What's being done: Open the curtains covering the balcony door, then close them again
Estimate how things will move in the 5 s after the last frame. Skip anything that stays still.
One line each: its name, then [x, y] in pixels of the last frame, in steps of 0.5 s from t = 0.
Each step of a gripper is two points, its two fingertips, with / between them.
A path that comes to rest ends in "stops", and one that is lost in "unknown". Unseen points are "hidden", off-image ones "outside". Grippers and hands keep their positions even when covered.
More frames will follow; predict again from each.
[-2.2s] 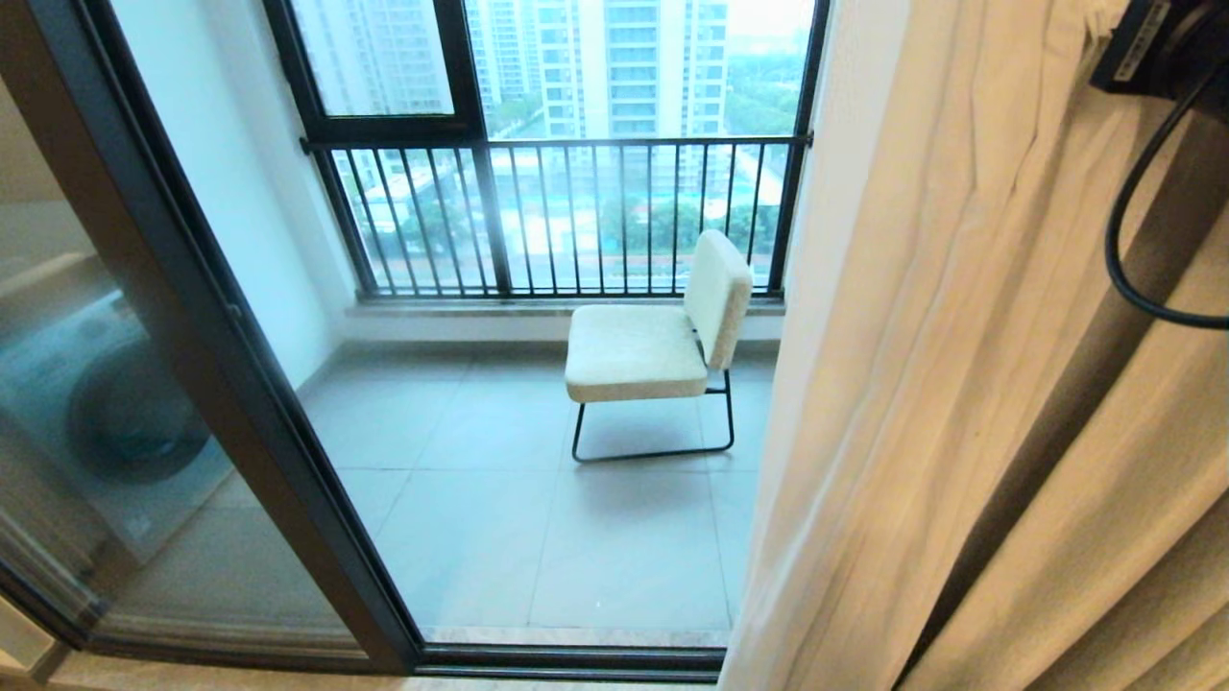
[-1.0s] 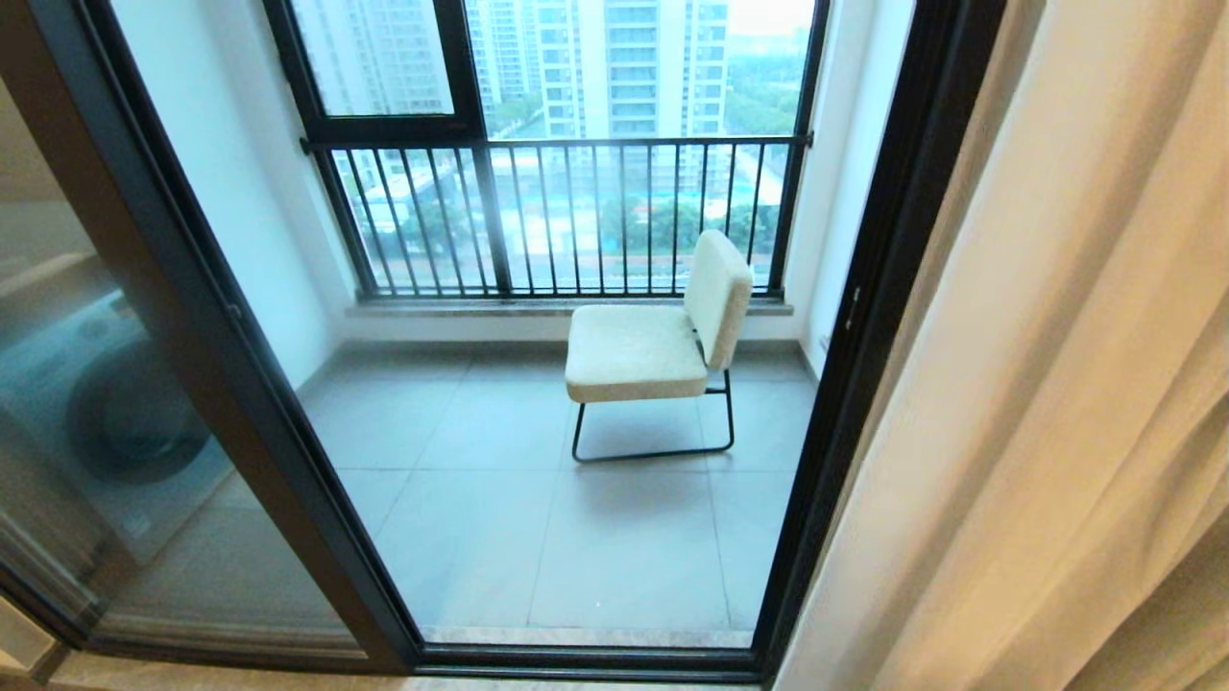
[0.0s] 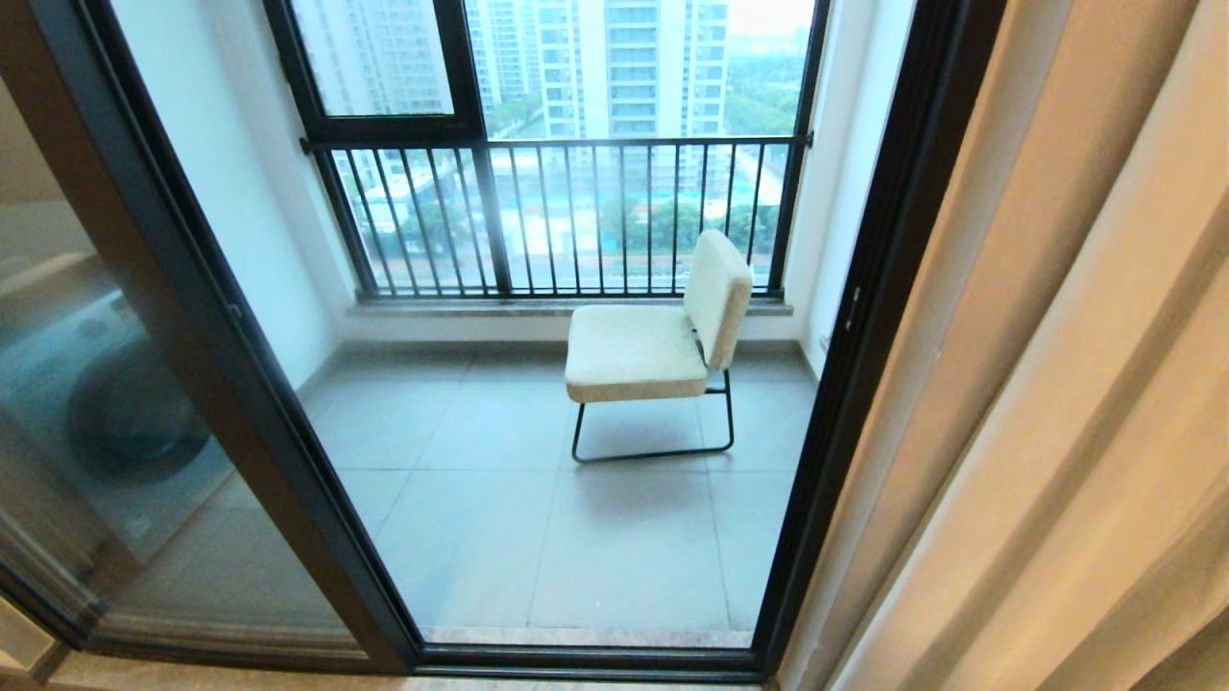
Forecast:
white sheer curtain: [1062, 384] [1051, 375] [1048, 366] stops
thick beige curtain: [1154, 595] [1156, 597] [1153, 588] [1150, 582] [1150, 582] [1145, 575] stops

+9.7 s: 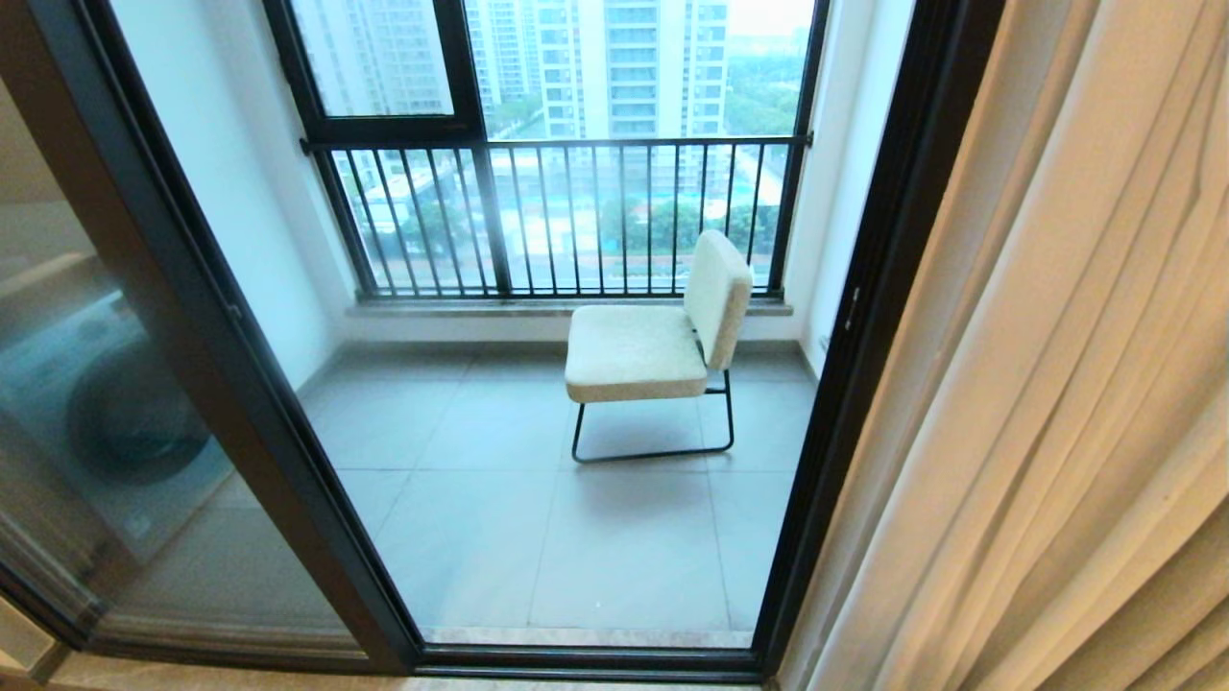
white sheer curtain: [1047, 361] [1047, 361] [1046, 354] [1044, 345] [1039, 341] [1027, 337] stops
thick beige curtain: [1141, 568] [1141, 568] [1141, 567] [1139, 557] [1133, 544] [1136, 548] [1142, 555] stops
black gripper with white fingertips: outside outside outside [1200, 59]/[1227, 23] outside outside [1194, 33]/[1223, 19] [1175, 36]/[1186, 31] stops

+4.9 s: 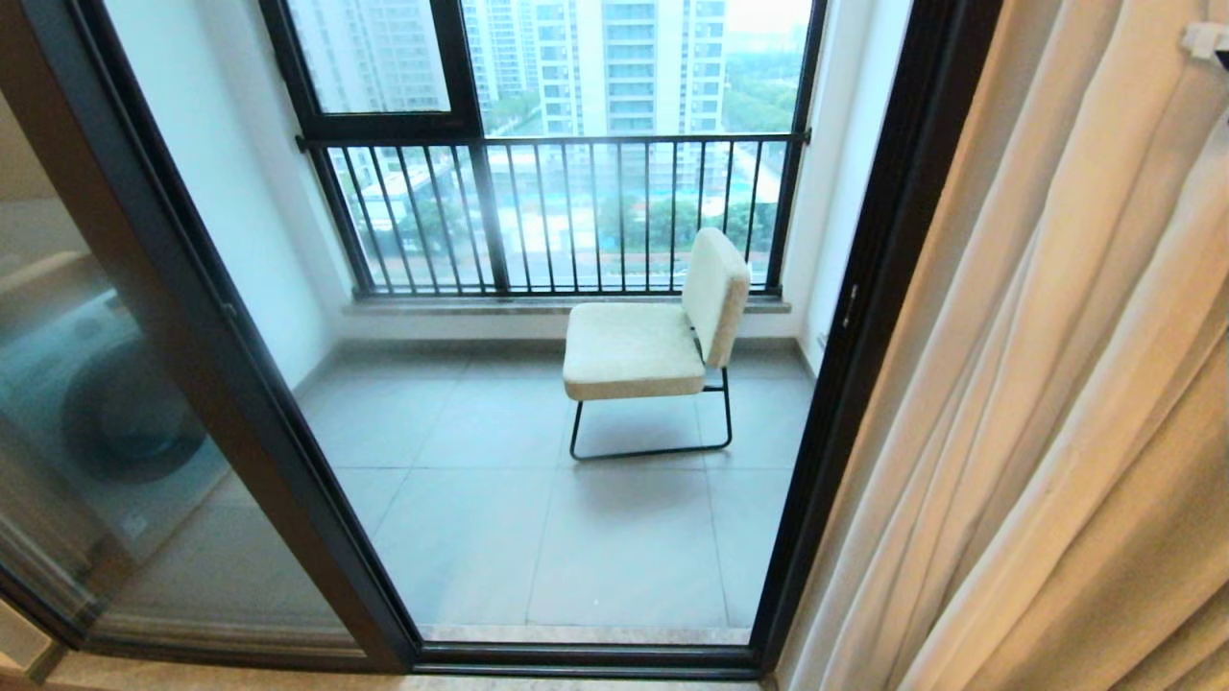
white sheer curtain: [1024, 332] [1050, 339] [1077, 382] [1091, 414] [1082, 417] [1075, 420] [1072, 419] [1073, 415] [1070, 412] [1062, 411] [1054, 409]
thick beige curtain: [1143, 557] [1155, 578] hidden hidden hidden hidden hidden hidden hidden hidden hidden
black gripper with white fingertips: [1181, 38]/[1189, 33] [1199, 38]/[1207, 33] outside outside outside [1169, 21]/[1176, 15] [1137, 29]/[1145, 23] [1119, 35]/[1127, 29] [1110, 35]/[1118, 29] stops

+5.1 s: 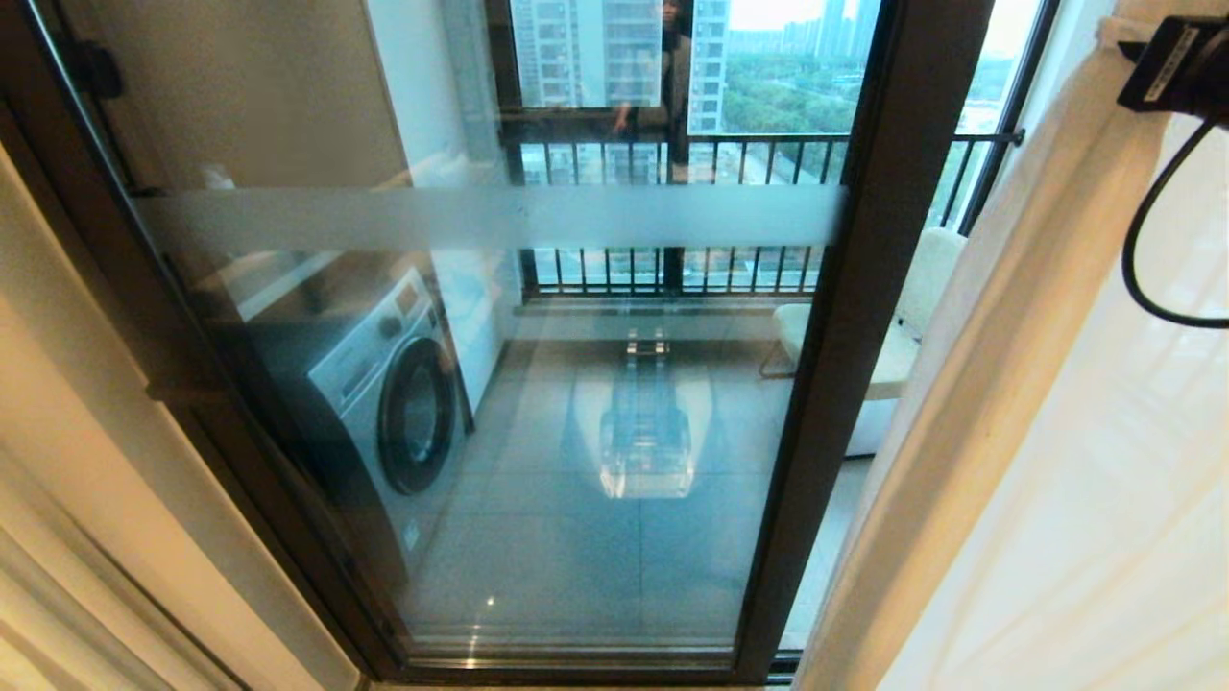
white sheer curtain: [1052, 409] [1043, 414] [1043, 399] [1040, 382] [1022, 364] [993, 358] [963, 360] [942, 353] [935, 351] [951, 353] [967, 354]
black gripper with white fingertips: [1098, 31]/[1106, 25] [1111, 34]/[1119, 29] [1115, 11]/[1123, 5] outside outside outside [776, 4]/[783, 1] [707, 17]/[715, 9] [686, 15]/[693, 8] [693, 9]/[719, 4] [700, 3]/[744, 1]

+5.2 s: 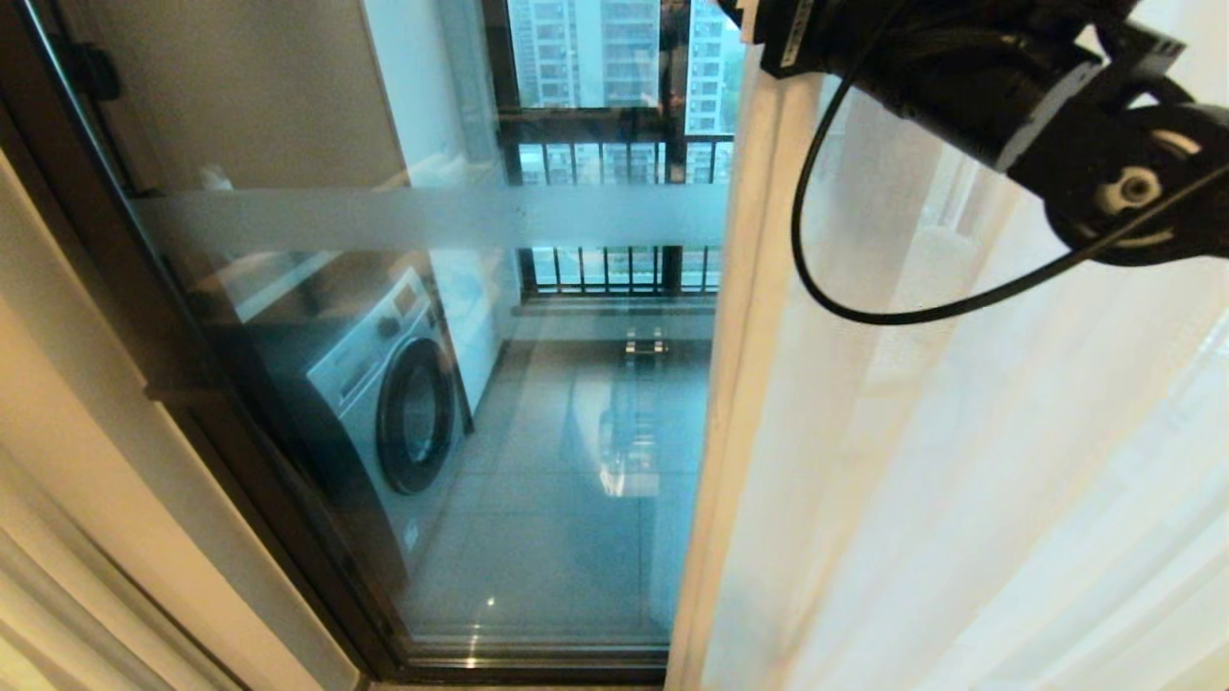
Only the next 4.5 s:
white sheer curtain: [974, 355] [1010, 368] [1033, 369] [1039, 372] [1025, 369] [1009, 366] [1004, 365] [1008, 365] [1020, 367] [1021, 367]
black gripper with white fingertips: [703, 0]/[755, 0] [863, 45]/[971, 19] [1108, 203]/[1210, 152] outside outside outside outside outside outside outside

